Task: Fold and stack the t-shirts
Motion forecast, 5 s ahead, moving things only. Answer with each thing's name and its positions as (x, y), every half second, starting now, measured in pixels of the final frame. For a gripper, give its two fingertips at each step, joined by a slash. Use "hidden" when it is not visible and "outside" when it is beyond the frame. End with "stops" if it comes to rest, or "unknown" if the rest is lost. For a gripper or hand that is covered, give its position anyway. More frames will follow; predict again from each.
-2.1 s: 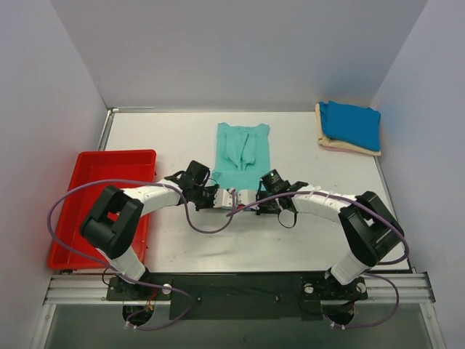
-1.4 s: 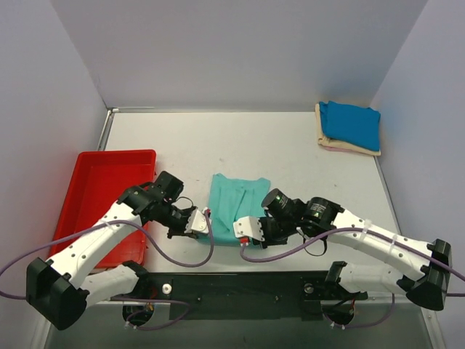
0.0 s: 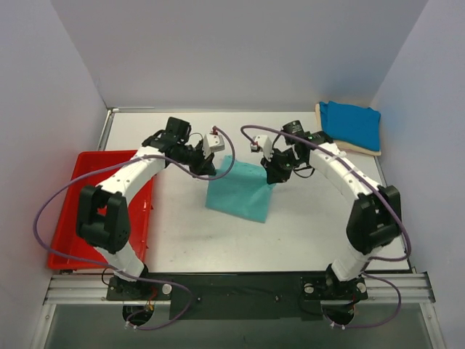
teal t-shirt: (240, 190) (241, 202) (232, 239) (231, 239) (231, 229) (230, 228) (230, 228) (233, 224) (237, 218) stops
robot's left gripper: (215, 172)/(215, 172) (205, 212)/(205, 212) (197, 247)/(197, 247) (203, 216)/(203, 216) (208, 201)/(208, 201) (199, 184)/(205, 191) (212, 198)/(212, 198) (205, 202)/(205, 202) (200, 184)/(200, 184) (216, 222)/(216, 222) (226, 226)/(226, 226)
robot's right gripper: (267, 182)/(267, 182) (262, 228)/(262, 228) (264, 257)/(264, 257) (263, 222)/(263, 222) (261, 206)/(261, 206) (260, 192)/(272, 177) (258, 181)/(258, 181) (259, 208)/(259, 208) (261, 195)/(261, 195) (262, 228)/(262, 228) (253, 219)/(253, 219)

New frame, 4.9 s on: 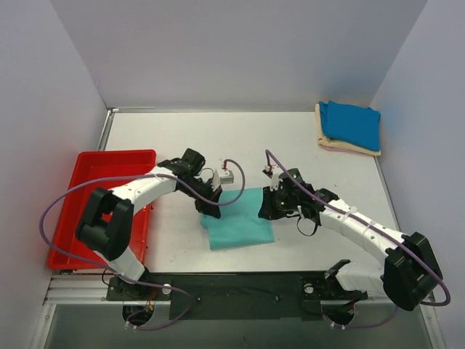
teal t-shirt: (238, 219) (238, 221) (238, 222) (239, 221) (245, 213) (271, 176) (302, 138) (321, 127) (339, 116) (349, 111) (347, 117)
robot's left gripper: (220, 217)/(220, 217) (224, 250)/(224, 250) (221, 233)/(221, 238) (204, 217)/(206, 219) (204, 208)/(208, 212) (183, 182)/(193, 189) (180, 181)/(190, 189) (179, 181)/(189, 189) stops
robot's right gripper: (260, 216)/(260, 216) (260, 237)/(260, 237) (264, 206)/(276, 207) (252, 209)/(259, 212) (257, 210)/(257, 210) (287, 161)/(287, 161) (312, 124)/(312, 124) (333, 109)/(333, 109) (349, 100)/(349, 100) (366, 99)/(366, 99) (364, 108)/(388, 103)

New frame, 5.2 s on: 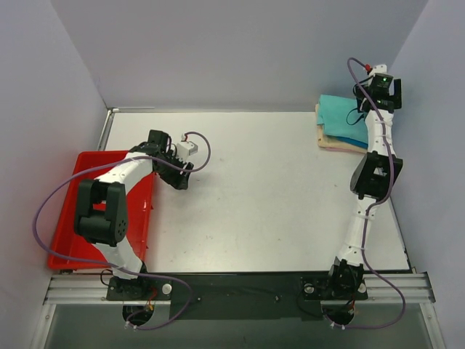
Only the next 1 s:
robot's left gripper: (176, 180)/(187, 188) (166, 175)/(179, 186) (152, 192)/(173, 201)
robot's right gripper: (368, 104)/(393, 101) (325, 110)/(351, 107) (295, 181)/(318, 180)

